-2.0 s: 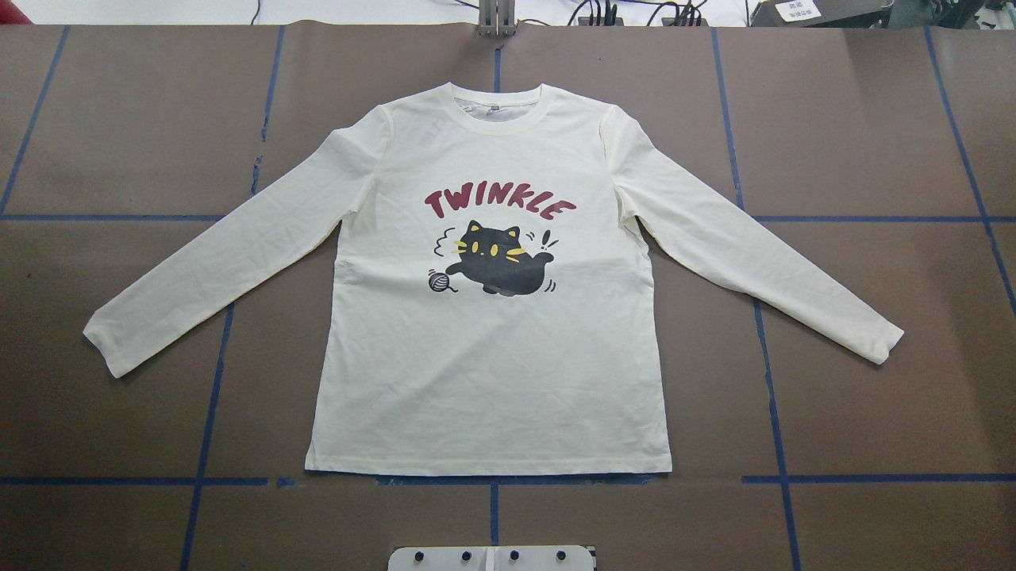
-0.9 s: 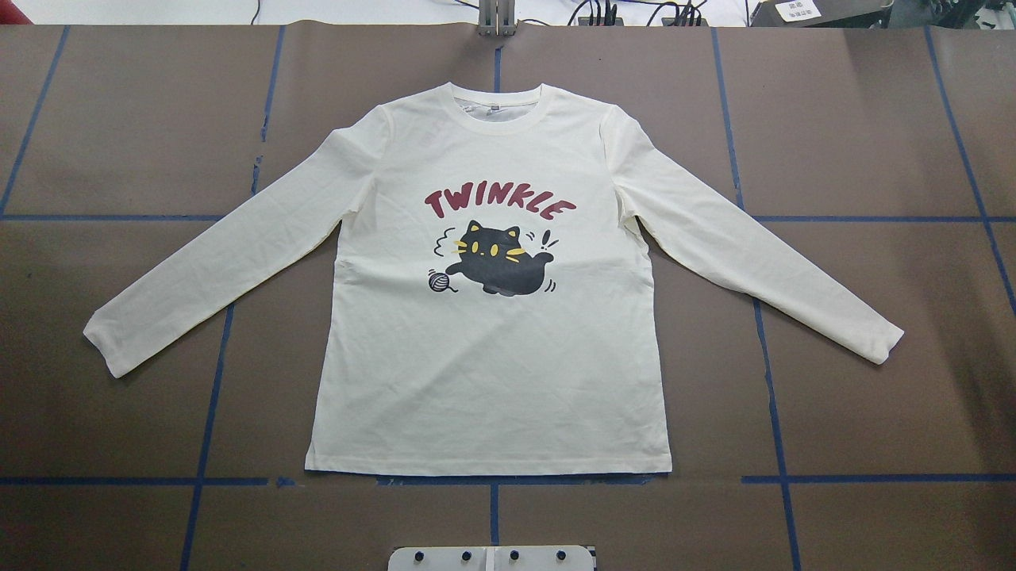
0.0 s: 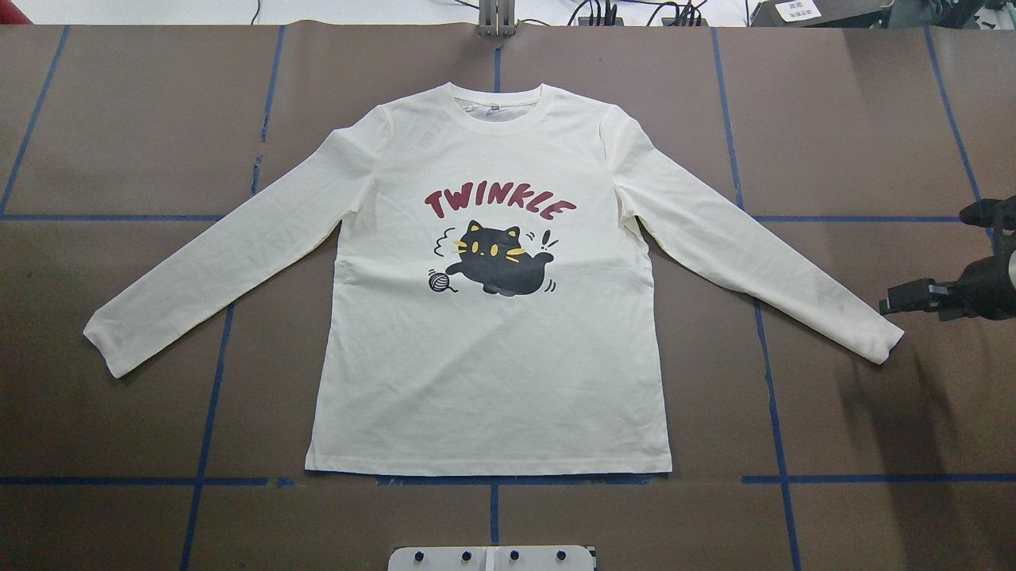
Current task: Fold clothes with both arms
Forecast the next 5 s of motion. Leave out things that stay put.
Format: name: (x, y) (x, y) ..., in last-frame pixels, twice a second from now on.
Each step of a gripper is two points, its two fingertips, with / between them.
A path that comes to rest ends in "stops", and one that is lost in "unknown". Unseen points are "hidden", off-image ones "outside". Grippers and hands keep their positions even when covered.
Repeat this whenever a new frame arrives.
white long-sleeve cat-print shirt: (491, 281) (491, 281) (491, 281) (490, 281) (488, 280) (481, 278) (468, 275) (453, 280) stops
robot's right gripper: (885, 308)/(940, 313) (856, 337)/(912, 340) (860, 343)/(915, 346) (869, 346)/(885, 347) (857, 334)/(859, 334) (796, 234)/(798, 234) (625, 73)/(627, 74) (407, 89)/(410, 90) (361, 175)/(363, 175) (338, 213)/(342, 214) (331, 228)/(370, 230)

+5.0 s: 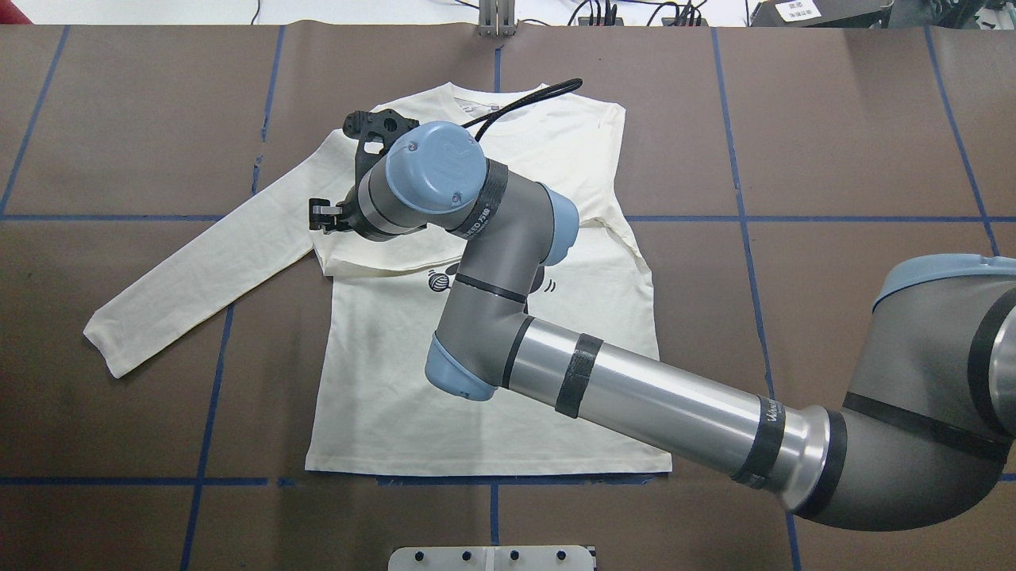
white long-sleeve cat-print shirt: (452, 284) (452, 284) (452, 284) (452, 284) (452, 284) (452, 284) (452, 284) (454, 284) (463, 284) (477, 283) (487, 285)
robot's left gripper: outside outside (24, 273)/(81, 259) (92, 340)/(148, 319) (78, 349)/(136, 327) (75, 350)/(128, 330) (90, 346)/(122, 334) (111, 337)/(112, 337) (160, 303)/(161, 302) (274, 191)/(275, 190) (475, 102)/(477, 101)
robot's right gripper: (331, 227)/(372, 229) (415, 183)/(478, 191) (590, 159)/(652, 158) (710, 153)/(771, 147) (729, 159)/(789, 152) (730, 159)/(790, 153) (730, 159)/(790, 153) (731, 159)/(791, 153) (768, 175)/(829, 169) (866, 216)/(926, 211) (897, 227)/(956, 226)

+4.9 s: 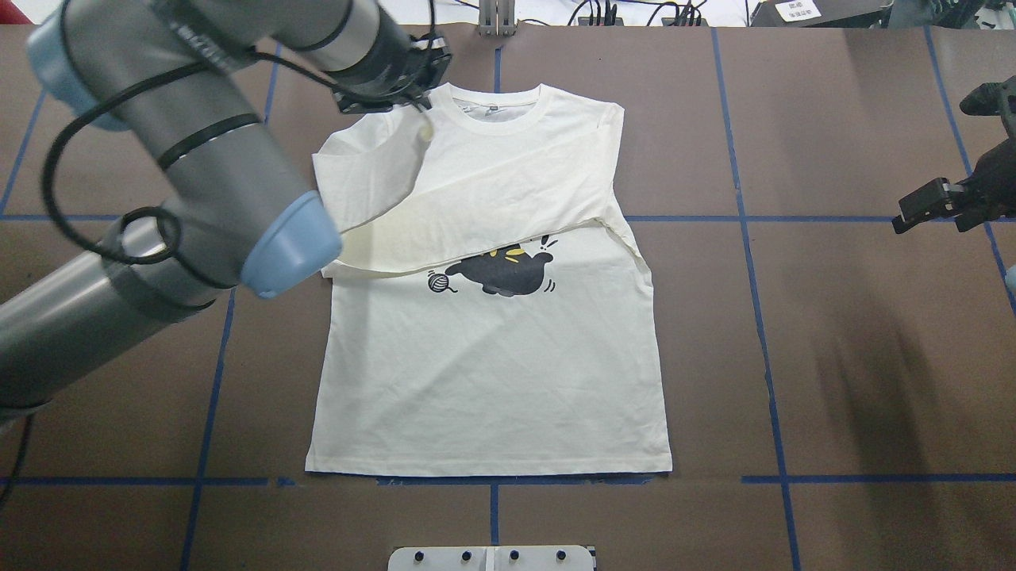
robot's left gripper: (426, 107)/(427, 106) (576, 161)/(577, 160) (640, 239)/(656, 229) (615, 254)/(671, 226) (511, 257)/(570, 245) (375, 271)/(439, 275) (321, 279)/(386, 288) stops
robot's right gripper: (896, 228)/(955, 226) (897, 226)/(956, 225) (892, 222)/(950, 221) (882, 214)/(940, 213) (825, 235)/(887, 239) (736, 306)/(799, 313) (662, 394)/(725, 405) (643, 441)/(704, 451) (641, 451)/(702, 460) (642, 455)/(692, 463) (659, 460)/(669, 462)

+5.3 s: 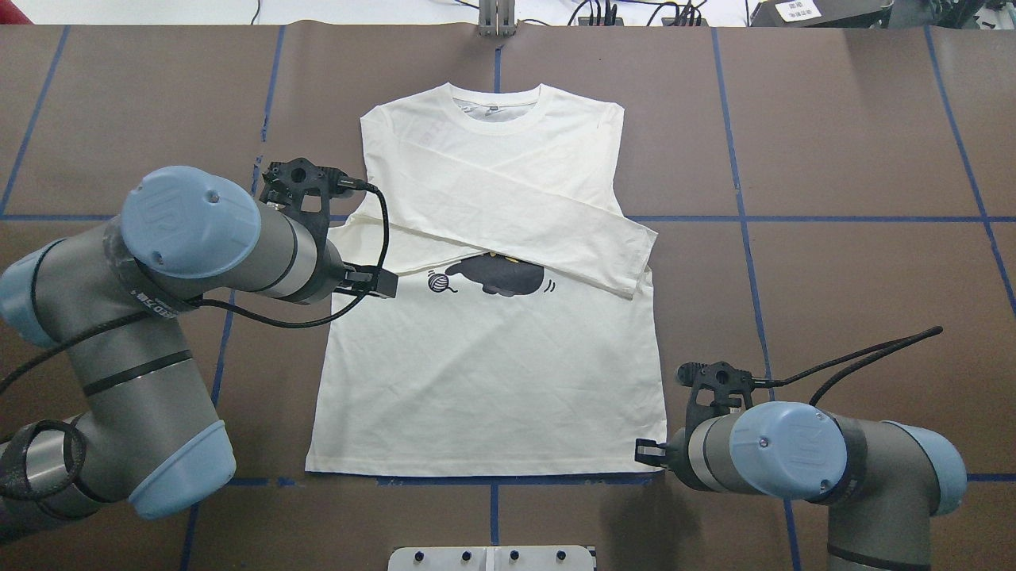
white long-sleeve cat-print shirt: (491, 287) (491, 287) (491, 287) (491, 287) (488, 288) (485, 291) (485, 297) (501, 347) (509, 347) (510, 318) (511, 290)
robot's left gripper: (318, 281)/(383, 290) (295, 326)/(358, 321) (292, 420)/(350, 404) (295, 455)/(345, 441) (302, 457)/(333, 449) (320, 459)/(322, 459) (319, 464)/(320, 463) (335, 508)/(337, 508) (340, 539)/(342, 539) (349, 460)/(351, 460) (335, 348)/(337, 348)
robot's right gripper: (661, 459)/(663, 459) (650, 453)/(651, 453) (648, 447)/(649, 447) (648, 444)/(650, 444) (649, 442)/(650, 443) (650, 436)/(652, 436) (670, 431)/(672, 431) (707, 489)/(709, 490) (717, 542)/(719, 543) (693, 423)/(695, 423) (689, 281)/(691, 282)

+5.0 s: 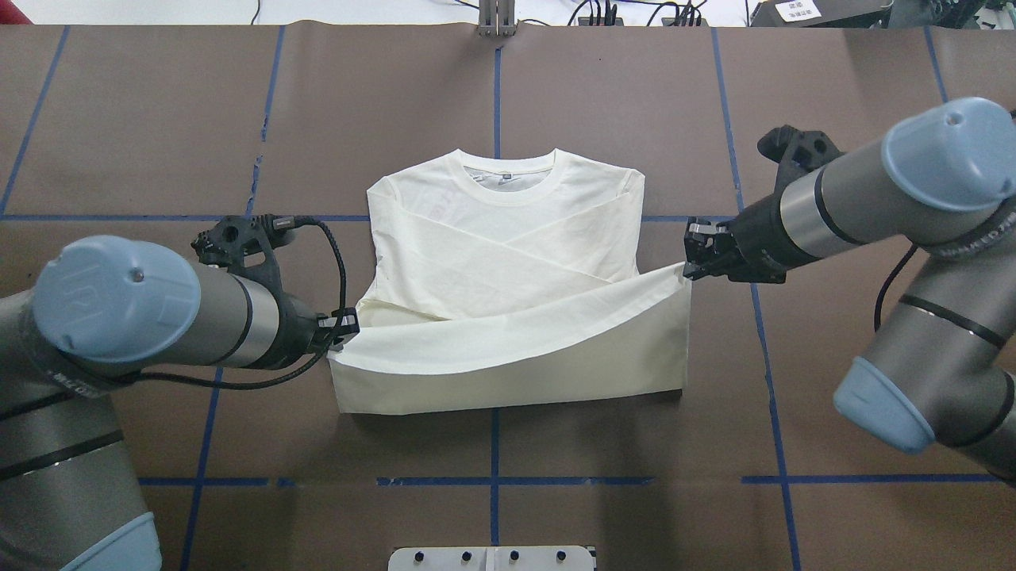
white long-sleeve cat-print shirt: (511, 289) (505, 268) (505, 255) (505, 251) (505, 251) (505, 252) (505, 252) (505, 252) (505, 252) (507, 255) (566, 311)
robot's left gripper: (335, 346)/(337, 345) (333, 248)/(335, 247) (344, 203)/(345, 203) (339, 192)/(340, 191) (354, 184)/(356, 184) (348, 187)/(367, 182) (327, 187)/(380, 172) stops
robot's right gripper: (688, 278)/(690, 278) (664, 182)/(666, 183) (654, 150)/(656, 150) (659, 151)/(660, 151) (654, 150)/(655, 150) (642, 153)/(658, 162) (639, 197)/(689, 221) (655, 293)/(706, 310) (650, 301)/(676, 309) (661, 307)/(663, 308) (696, 415)/(698, 416)

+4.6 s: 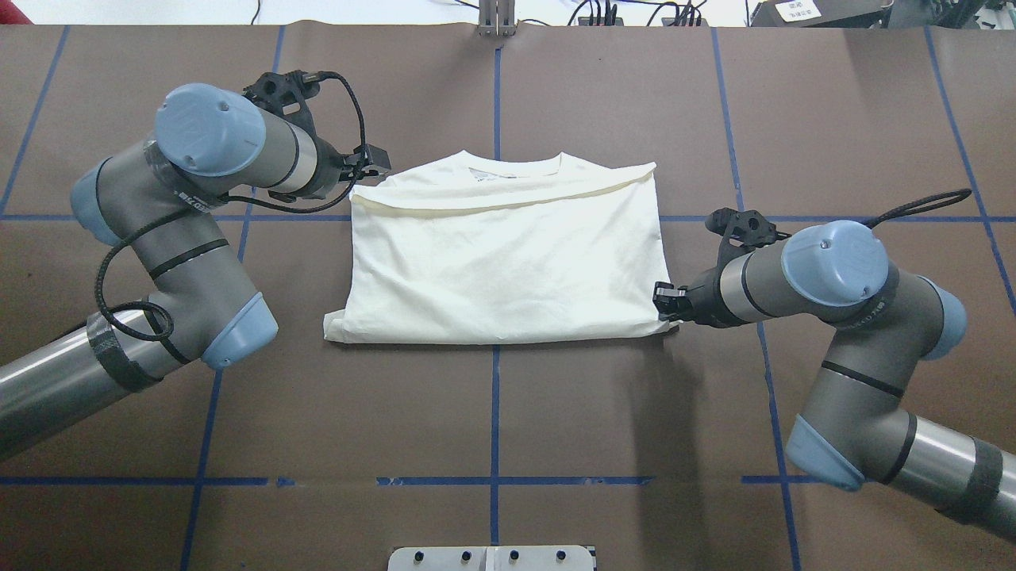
white long-sleeve cat-print shirt: (508, 255) (583, 327) (597, 347) (606, 363) (611, 371) (611, 371) (610, 370) (580, 352) (549, 334) (527, 307) (510, 274)
robot's left gripper: (326, 191)/(381, 175) (333, 191)/(389, 175) (358, 216)/(414, 199) (397, 340)/(450, 315) (407, 398)/(456, 371) (409, 392)/(455, 366) (407, 384)/(447, 361) (424, 364)/(427, 362) (395, 278)/(397, 277) (415, 157)/(417, 156) (421, 124)/(435, 119)
robot's right gripper: (663, 318)/(665, 318) (709, 443)/(712, 443) (720, 504)/(735, 505) (686, 403)/(742, 413) (686, 358)/(743, 373) (688, 357)/(745, 372) (689, 356)/(746, 371) (691, 352)/(748, 367) (694, 345)/(751, 361) (699, 337)/(755, 354) (700, 330)/(757, 348)

